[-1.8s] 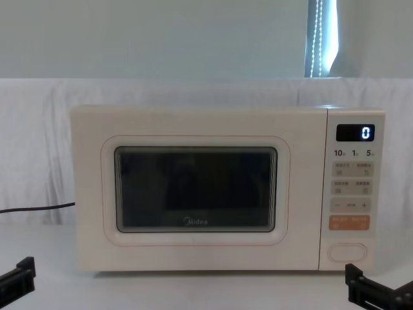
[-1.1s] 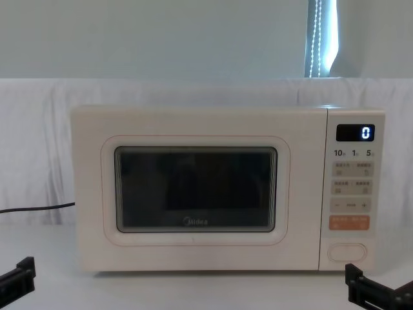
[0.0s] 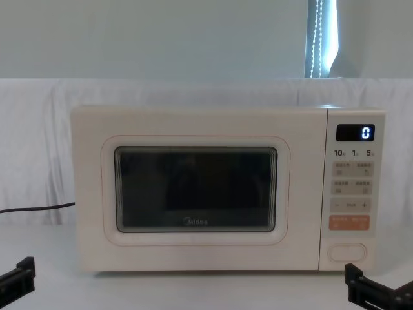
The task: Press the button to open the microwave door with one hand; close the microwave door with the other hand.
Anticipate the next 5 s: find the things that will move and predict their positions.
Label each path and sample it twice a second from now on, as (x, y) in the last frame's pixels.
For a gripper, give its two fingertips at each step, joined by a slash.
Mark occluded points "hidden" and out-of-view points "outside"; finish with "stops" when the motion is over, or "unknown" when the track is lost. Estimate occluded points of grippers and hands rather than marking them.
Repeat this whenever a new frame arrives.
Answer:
right gripper: (350, 272)/(412, 272) (362, 270)/(405, 268) (375, 267)/(397, 264) (385, 266)/(394, 265) (371, 265)/(377, 264) (360, 263)/(366, 263) (359, 254)/(365, 254) (359, 252)/(364, 252) (359, 254)/(364, 254) (357, 252)/(362, 252) (354, 251)/(359, 251)

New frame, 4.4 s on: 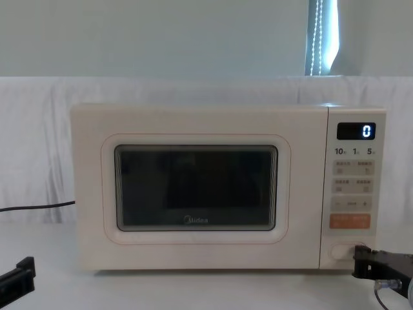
cream microwave door with dark window: (199, 189) (199, 189) (199, 189) (201, 201) (179, 208) (150, 211) (141, 211) stops
right gripper: (357, 252)/(363, 252) (355, 251)/(360, 251) (350, 249)/(355, 249) (347, 249)/(352, 249) (349, 253)/(354, 253) (360, 256)/(365, 256) (371, 260)/(376, 260) (381, 268)/(387, 268) (394, 271)/(399, 271) (398, 269)/(404, 269) (389, 268)/(408, 268)

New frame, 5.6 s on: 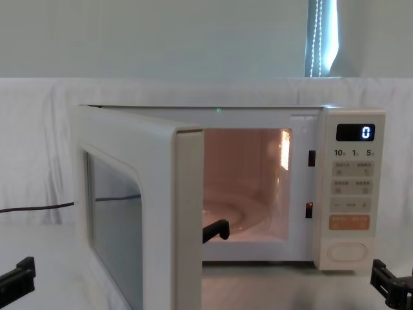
cream microwave door with dark window: (141, 211) (141, 211) (141, 211) (141, 211) (141, 211) (141, 211) (166, 210) (192, 208) (203, 204) (204, 197) (203, 193)
left gripper: (30, 266)/(0, 267) (19, 265)/(0, 266) outside outside (46, 170)/(39, 170) (74, 152)/(67, 152) (119, 141)/(113, 141) (158, 138)/(152, 138) (190, 134)/(184, 134) (211, 134)/(205, 134) (218, 132)/(213, 132)
right gripper: (376, 267)/(412, 269) (368, 267)/(412, 269) stops

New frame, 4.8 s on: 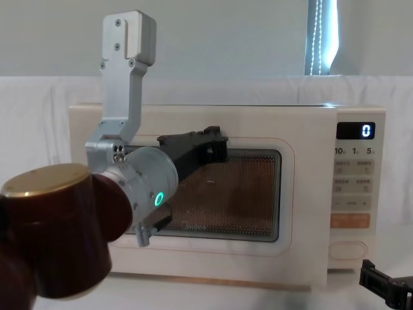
left gripper: (217, 133)/(212, 133) (219, 131)/(214, 131) (220, 129)/(215, 129) (220, 130)/(215, 130) (220, 133)/(215, 133) (209, 145)/(204, 145) (172, 172)/(166, 172) (121, 201)/(115, 201) (67, 235)/(61, 235) (50, 248)/(44, 248) (53, 251)/(47, 251)

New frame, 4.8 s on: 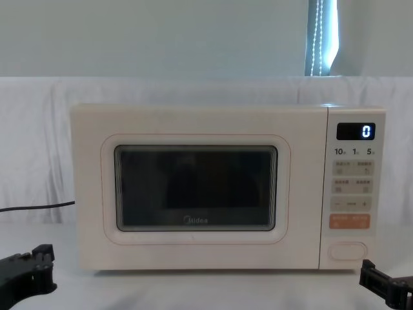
left gripper: (50, 252)/(43, 252) (59, 250)/(52, 250) (58, 251)/(52, 251) (58, 251)/(52, 251) (68, 249)/(46, 249) (82, 248)/(34, 249) (84, 248)/(31, 250) (86, 249)/(29, 250) stops

